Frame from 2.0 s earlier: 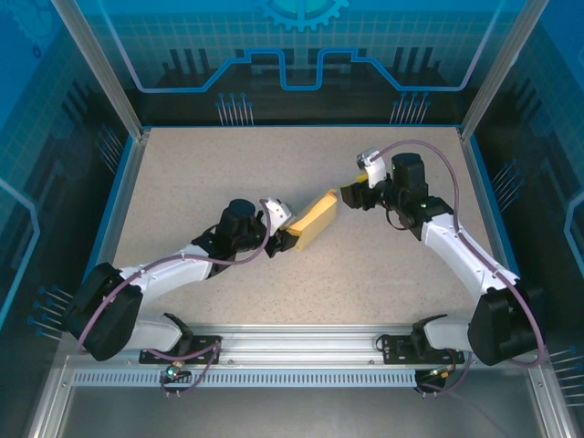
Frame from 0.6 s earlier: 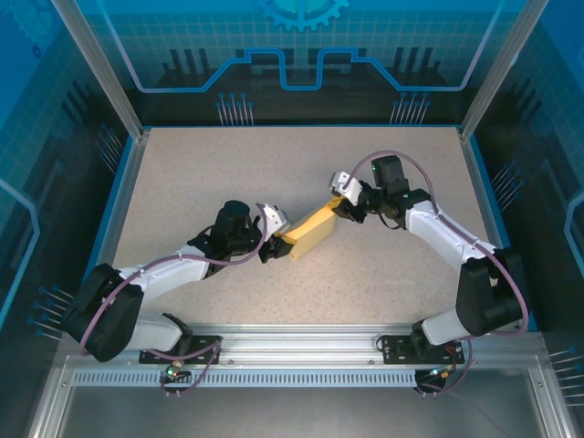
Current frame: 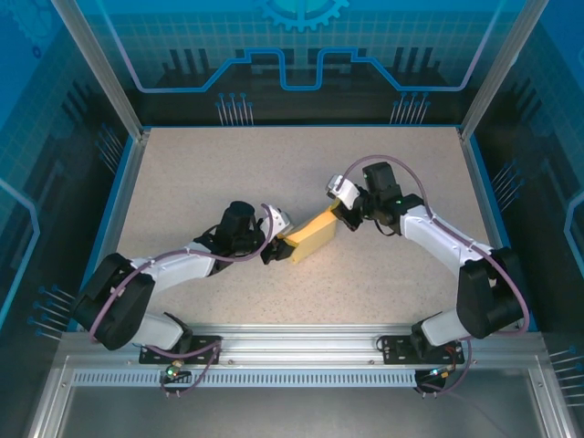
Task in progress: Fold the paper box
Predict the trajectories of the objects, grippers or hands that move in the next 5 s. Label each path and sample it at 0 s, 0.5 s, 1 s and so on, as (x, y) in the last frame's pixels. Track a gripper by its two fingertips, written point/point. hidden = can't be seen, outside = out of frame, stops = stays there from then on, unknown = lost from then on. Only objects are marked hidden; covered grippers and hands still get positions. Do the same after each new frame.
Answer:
robot's left gripper: (291, 235)/(296, 244) (293, 237)/(298, 246) (294, 237)/(299, 246) (295, 236)/(300, 245) (294, 236)/(300, 246) (293, 235)/(300, 247) (292, 238)/(298, 248) (291, 237)/(298, 247) (289, 234)/(300, 249) (283, 225)/(297, 239) (278, 241)/(288, 248)

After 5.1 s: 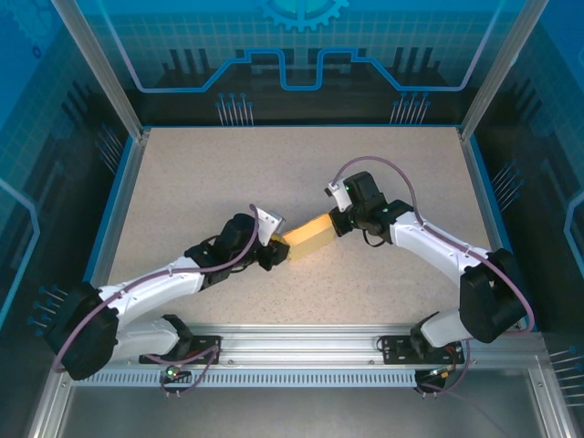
robot's left gripper: (279, 241)/(288, 246) (282, 239)/(284, 241) (283, 238)/(284, 238) (288, 232)/(288, 232) (288, 233)/(288, 233) (284, 236)/(286, 236) (277, 232)/(288, 235) (274, 215)/(289, 220) (294, 215)/(304, 219) (297, 220)/(305, 224) (300, 223)/(308, 227)

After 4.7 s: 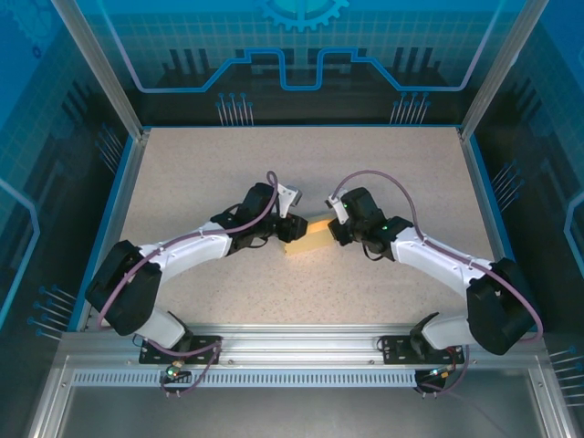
robot's left gripper: (298, 222)/(306, 226) (300, 224)/(308, 228) (300, 224)/(308, 227) (299, 224)/(309, 229) (277, 218)/(294, 224) (275, 230)/(288, 231) (279, 233)/(288, 234) (280, 233)/(288, 233) (279, 233)/(288, 233) (279, 230)/(288, 231) (277, 227)/(291, 228)
robot's right gripper: (334, 224)/(339, 221) (333, 216)/(344, 210) (331, 213)/(341, 209) (332, 218)/(341, 215) (332, 219)/(340, 215) (332, 218)/(340, 215) (332, 219)/(340, 216) (332, 220)/(342, 216) (332, 223)/(340, 220) stops

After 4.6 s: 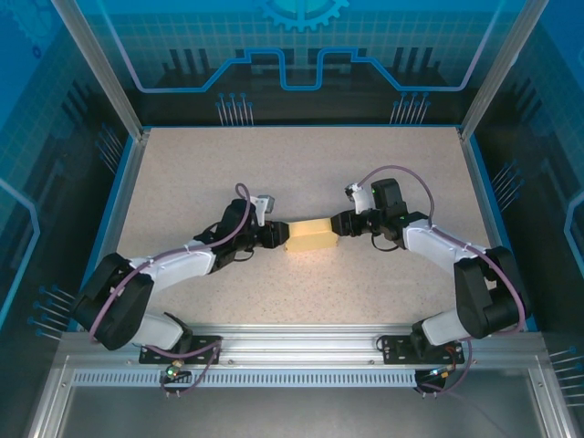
yellow paper box: (310, 235) (310, 234) (310, 233) (309, 228) (309, 210) (307, 203) (308, 211) (308, 215) (308, 220) stops
robot's left gripper: (279, 229)/(288, 230) (276, 227)/(291, 228) (277, 231)/(289, 232) (281, 229)/(291, 229) (280, 207)/(290, 206) (280, 198)/(291, 197) (282, 208)/(293, 208) (284, 229)/(296, 230) (284, 234)/(296, 235) (280, 233)/(296, 234) (264, 219)/(285, 222)
robot's right gripper: (330, 223)/(339, 220) (329, 223)/(338, 221) (329, 224)/(339, 222) (327, 220)/(336, 218) (323, 195)/(333, 193) (323, 192)/(332, 191) (326, 204)/(335, 203) (326, 216)/(336, 215) (327, 227)/(337, 225) (330, 231)/(344, 228) (344, 213)/(367, 205)

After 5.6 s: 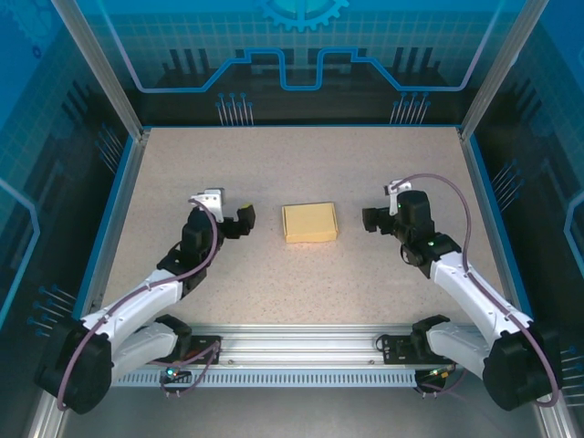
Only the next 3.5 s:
robot's left gripper: (215, 204)/(247, 205) (195, 208)/(228, 206) (187, 205)/(218, 203) (192, 204)/(221, 204) stops

